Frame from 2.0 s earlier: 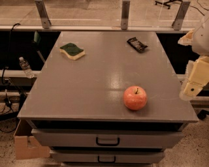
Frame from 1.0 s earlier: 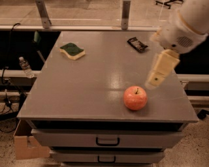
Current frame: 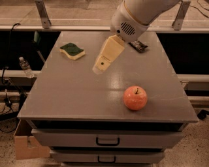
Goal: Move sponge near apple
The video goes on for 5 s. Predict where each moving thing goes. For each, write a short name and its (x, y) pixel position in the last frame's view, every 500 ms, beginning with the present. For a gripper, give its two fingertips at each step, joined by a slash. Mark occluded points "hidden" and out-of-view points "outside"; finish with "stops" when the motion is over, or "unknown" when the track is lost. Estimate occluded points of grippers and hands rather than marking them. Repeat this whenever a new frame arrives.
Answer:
green and yellow sponge: (72, 51) (72, 51) (72, 51) (72, 51) (72, 51) (72, 51) (72, 51) (73, 51) (73, 50) (75, 46) (79, 42)
robot gripper: (96, 71)/(112, 30) (81, 66)/(98, 29) (61, 56)/(78, 26) (58, 53)/(76, 26) (59, 51)/(77, 28) (59, 54)/(75, 33) (61, 57)/(72, 36) (66, 57)/(75, 44) (69, 56)/(76, 46) (72, 52)/(79, 41) (77, 50)/(83, 38)

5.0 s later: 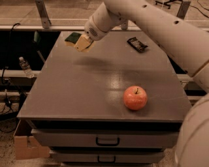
green and yellow sponge: (79, 42) (80, 41) (85, 38) (102, 41) (119, 44) (135, 47) (150, 52) (155, 60) (158, 66) (158, 74) (156, 81)
robot gripper: (77, 50)/(83, 38) (78, 49)/(84, 37) (83, 46)/(88, 34) (102, 49)/(106, 35) (120, 52)/(123, 36) (137, 55)/(139, 38) (151, 60)/(153, 42) (158, 67)/(157, 49) (161, 74)/(158, 56) (161, 81)/(157, 64) (160, 89)/(155, 71)

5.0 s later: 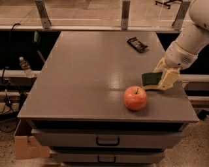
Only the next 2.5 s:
green and yellow sponge: (156, 81) (155, 84) (154, 85) (154, 87) stops
robot gripper: (160, 89)/(155, 71) (159, 93)/(153, 75) (158, 94)/(153, 76) (163, 99)/(152, 76) (169, 91)/(154, 59) (171, 81)/(156, 43)

